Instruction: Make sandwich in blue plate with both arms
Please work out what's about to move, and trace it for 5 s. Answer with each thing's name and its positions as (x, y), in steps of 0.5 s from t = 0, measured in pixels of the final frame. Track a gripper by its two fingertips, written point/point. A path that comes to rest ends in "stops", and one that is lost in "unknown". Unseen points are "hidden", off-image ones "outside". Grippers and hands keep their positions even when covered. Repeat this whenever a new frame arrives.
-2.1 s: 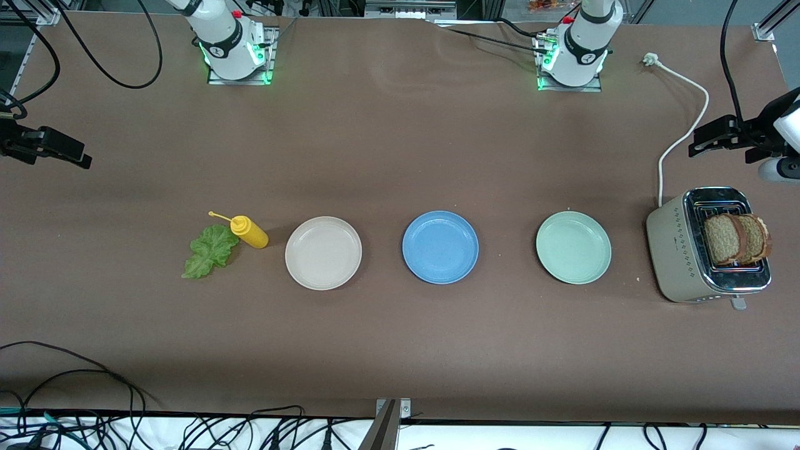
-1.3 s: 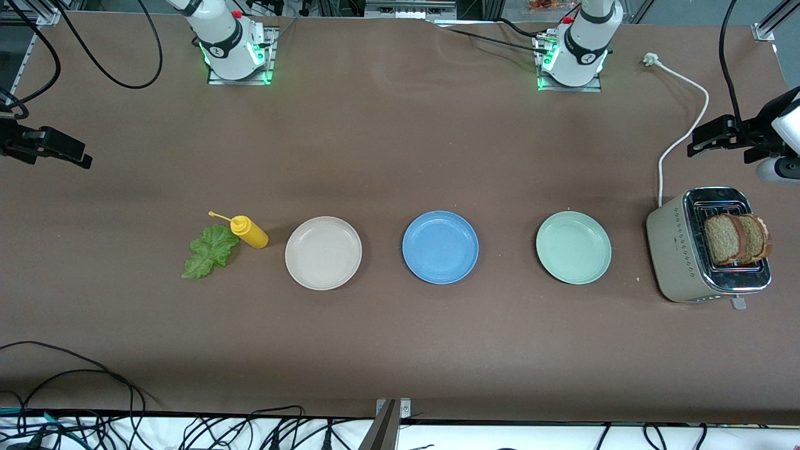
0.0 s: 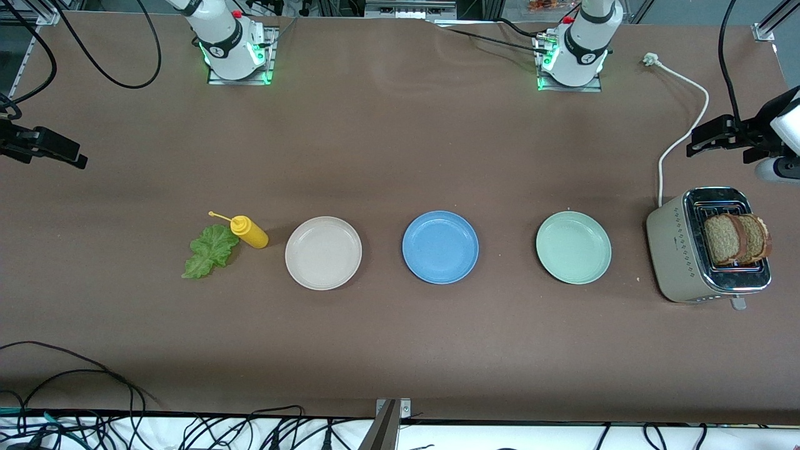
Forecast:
robot's left gripper: (690, 151)/(742, 157) (690, 151)/(742, 157) (692, 151)/(744, 157) (693, 151)/(745, 157) (693, 151)/(745, 157) (693, 151)/(745, 157) (692, 151)/(745, 157) (695, 151)/(747, 156) (697, 151)/(749, 157) (743, 170)/(799, 168) (759, 205)/outside

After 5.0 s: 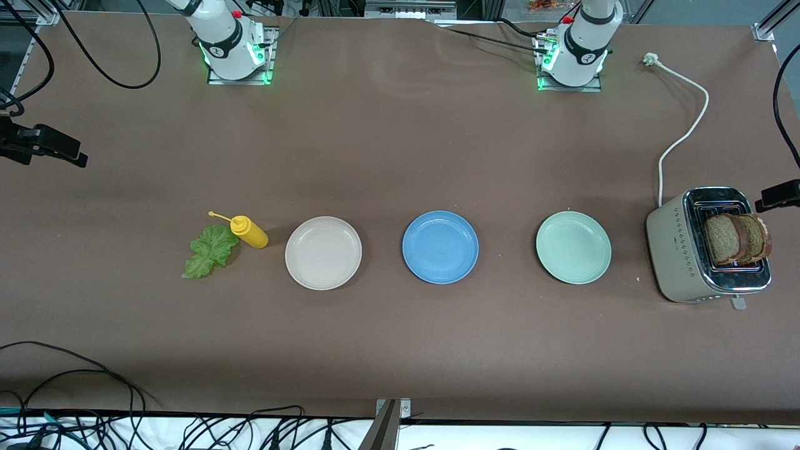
brown bread slice: (725, 239) (725, 239) (725, 239) (723, 239) (721, 238) (733, 232) (751, 224) (700, 215) (588, 198) (493, 194) (445, 207)
robot's left gripper: (758, 206)/outside (748, 229)/(791, 231) (721, 236)/(759, 237) (710, 230)/(739, 231) (723, 232)/(728, 232) (738, 229)/(742, 229) (776, 209)/(780, 209) (723, 198)/(728, 199) (605, 187)/(608, 188) (500, 180)/(503, 182) (451, 210)/(452, 211)

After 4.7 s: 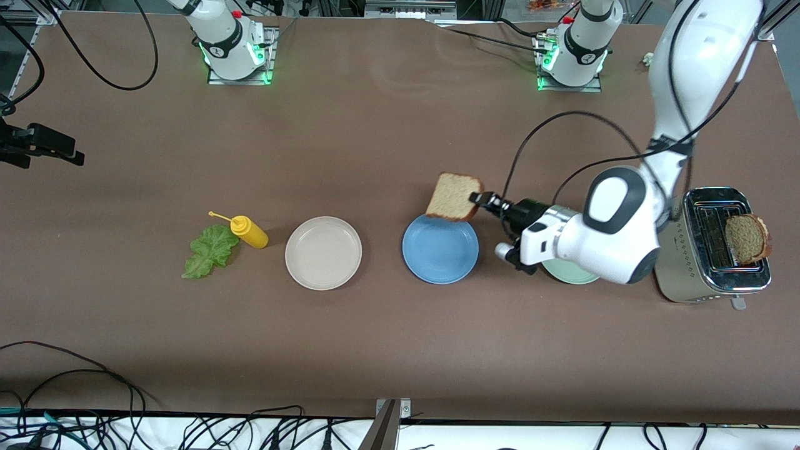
brown bread slice: (455, 196) (436, 217) (432, 230) (440, 239) (440, 241) (439, 243) (444, 248) stops
green lettuce leaf: (210, 250) (210, 250) (210, 250) (210, 250) (210, 250) (210, 250) (210, 249) (202, 248) (185, 239) (183, 216) (239, 202)
robot's left gripper: (471, 194)/(473, 196) (446, 219)/(448, 220) (449, 227)/(450, 229) (462, 239)/(463, 240) (456, 238)/(457, 239) (454, 236)/(459, 242) (487, 243)/(505, 265) (541, 245)/(571, 269) (604, 208)/(647, 227) (631, 146)/(685, 159) (628, 154)/(680, 165)
robot's right gripper: (30, 163)/(80, 160) (46, 187)/(94, 185) (107, 229)/(147, 226) (157, 253)/(193, 250) (180, 257)/(213, 254) (185, 255)/(217, 249) (192, 256)/(217, 251) (200, 255)/(204, 254) (178, 240)/(181, 239) (176, 214)/(178, 213) (227, 206)/(230, 206)

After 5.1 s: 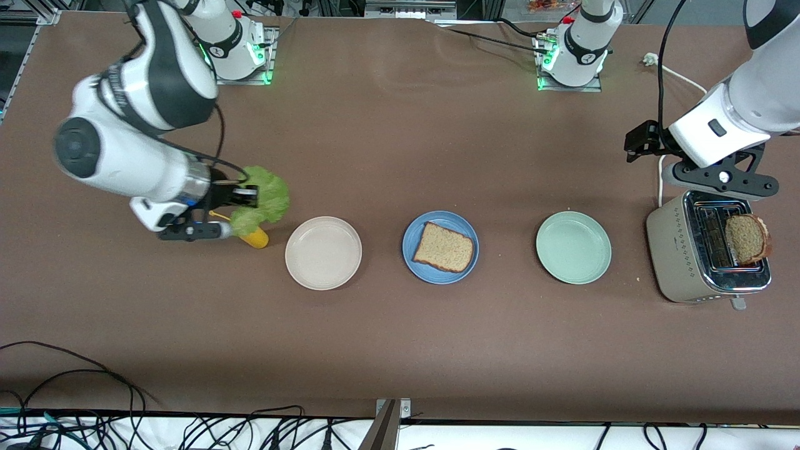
green lettuce leaf: (259, 200) (339, 211) (420, 221) (444, 246) stops
robot's left gripper: (631, 155)/(684, 166) (651, 133)/(706, 142) (652, 131)/(704, 132) stops
robot's right gripper: (250, 204)/(253, 204) (346, 205)/(349, 205) (421, 219)/(423, 220) (443, 246)/(445, 247) (438, 249)/(444, 252) (422, 244)/(448, 253) (403, 232)/(436, 239) (337, 232)/(374, 231) (275, 213)/(313, 202) (227, 206)/(260, 181) (184, 209)/(206, 174)

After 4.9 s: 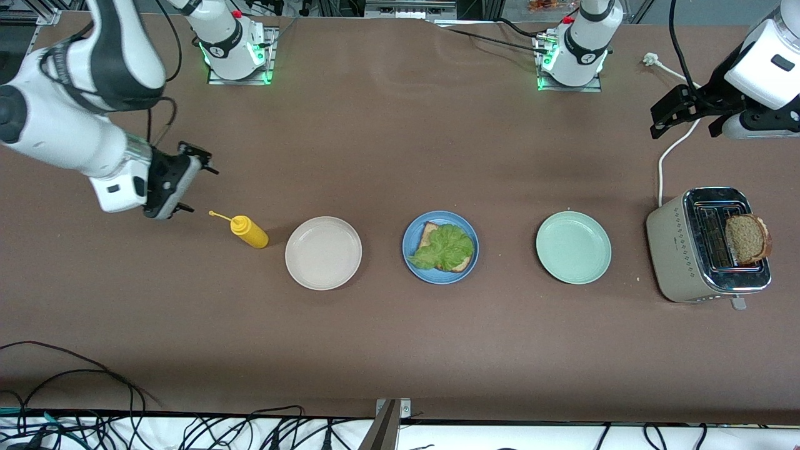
yellow mustard bottle: (249, 231) (249, 231) (249, 231) (249, 231) (249, 231) (252, 233) (256, 236) (255, 234) (255, 234) (259, 237) (263, 240)
robot's right gripper: (191, 208)/(214, 174) (167, 216)/(179, 179) (171, 222)/(177, 186) (185, 230)/(190, 195) (198, 243)/(202, 211) (222, 254)/(227, 223) (250, 263)/(256, 231) (256, 259)/(260, 228) (268, 256)/(273, 225) (272, 252)/(275, 238) (266, 254)/(268, 243)

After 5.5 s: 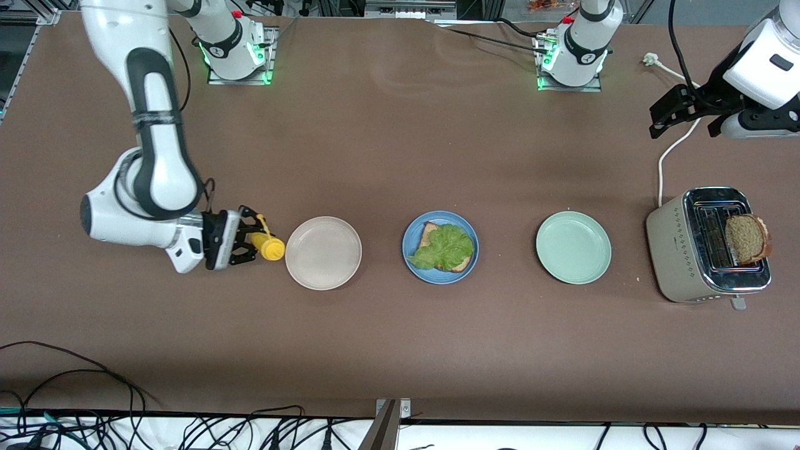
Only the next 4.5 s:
yellow mustard bottle: (266, 244) (327, 236) (373, 203) (372, 212) (370, 223) (373, 229) (376, 233) (365, 237) (341, 246) (293, 238)
robot's right gripper: (270, 244)/(272, 236) (305, 231)/(310, 223) (349, 197)/(354, 191) (352, 193)/(355, 188) (341, 222)/(345, 216) (345, 236)/(349, 230) (348, 231)/(351, 225) (343, 244)/(347, 238) (311, 245)/(316, 237) (282, 239)/(286, 230)

